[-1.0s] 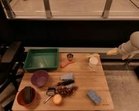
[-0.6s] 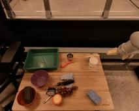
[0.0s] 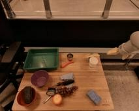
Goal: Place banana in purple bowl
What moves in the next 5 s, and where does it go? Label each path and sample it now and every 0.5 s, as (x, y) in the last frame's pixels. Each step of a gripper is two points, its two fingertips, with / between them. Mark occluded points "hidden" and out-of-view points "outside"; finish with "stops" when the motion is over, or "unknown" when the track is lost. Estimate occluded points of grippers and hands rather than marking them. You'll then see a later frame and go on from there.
blue cup: (92, 59) (92, 59) (92, 59) (92, 59) (92, 59) (92, 59) (92, 59) (92, 59) (92, 59) (91, 59) (89, 57)
robot's right gripper: (109, 55)/(122, 59) (109, 55)/(122, 59) (109, 55)/(122, 59) (105, 52)/(117, 57) (95, 52)/(105, 57) (90, 53)/(102, 57) (89, 53)/(99, 58) (89, 52)/(100, 57) (88, 53)/(99, 57) (89, 55)/(96, 57) (92, 55)/(93, 56)

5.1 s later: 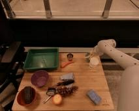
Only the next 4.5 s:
peeled toy banana: (92, 55) (89, 51) (83, 53) (82, 55) (81, 56) (73, 59) (61, 64) (58, 66) (55, 67) (46, 67)
blue cup: (89, 57) (87, 53) (80, 56) (80, 60) (80, 65) (85, 63) (86, 62) (86, 59) hidden (88, 50)
robot's right gripper: (93, 55)/(93, 55) (91, 50)/(92, 51) (86, 53)/(86, 53) (83, 55)/(84, 55) (83, 55)/(84, 56) (76, 57)/(76, 58) (64, 61)/(64, 61) (60, 65)/(60, 65) (58, 65)/(58, 65) (44, 66)/(48, 65)

